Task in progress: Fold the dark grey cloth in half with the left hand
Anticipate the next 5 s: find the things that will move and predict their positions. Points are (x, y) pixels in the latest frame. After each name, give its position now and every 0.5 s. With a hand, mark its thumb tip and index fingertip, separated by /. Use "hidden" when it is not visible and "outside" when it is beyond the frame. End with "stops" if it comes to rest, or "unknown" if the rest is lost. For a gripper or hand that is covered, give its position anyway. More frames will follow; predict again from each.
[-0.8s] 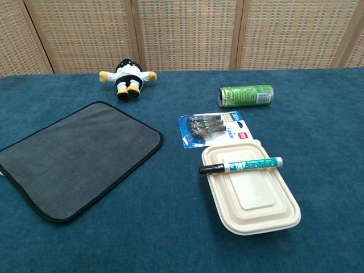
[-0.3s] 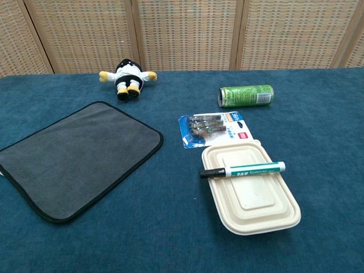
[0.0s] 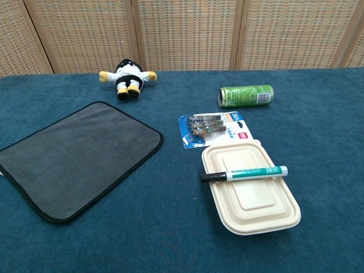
dark grey and green cloth: (77, 158) (77, 158) (77, 158) (77, 158) (77, 158) (77, 158) (77, 158) (77, 157) (75, 157) (72, 158) (60, 166)
green and white marker: (245, 175) (243, 171) (242, 168) (243, 172) stops
five-fingered robot hand: outside (71, 113)/(97, 86) (122, 113)/(138, 98) (139, 125)/(151, 115) (131, 126)/(141, 117) (131, 125)/(135, 118) (130, 124)/(130, 119) (129, 124)/(127, 119) (122, 124)/(120, 119) (103, 127)/(100, 122) (46, 159)/(50, 152)

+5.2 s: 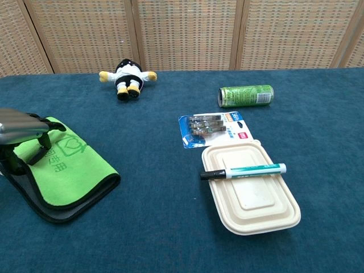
five-fingered robot hand: (24, 172)/(30, 164) (12, 185)/(17, 176) (13, 189)/(19, 180) (12, 181)/(60, 129) (2, 151)/(35, 101) (14, 157)/(45, 105) (22, 165)/(53, 114) (17, 165)/(46, 115) (13, 160)/(40, 112) (9, 156)/(35, 109) (4, 139)/(19, 91)

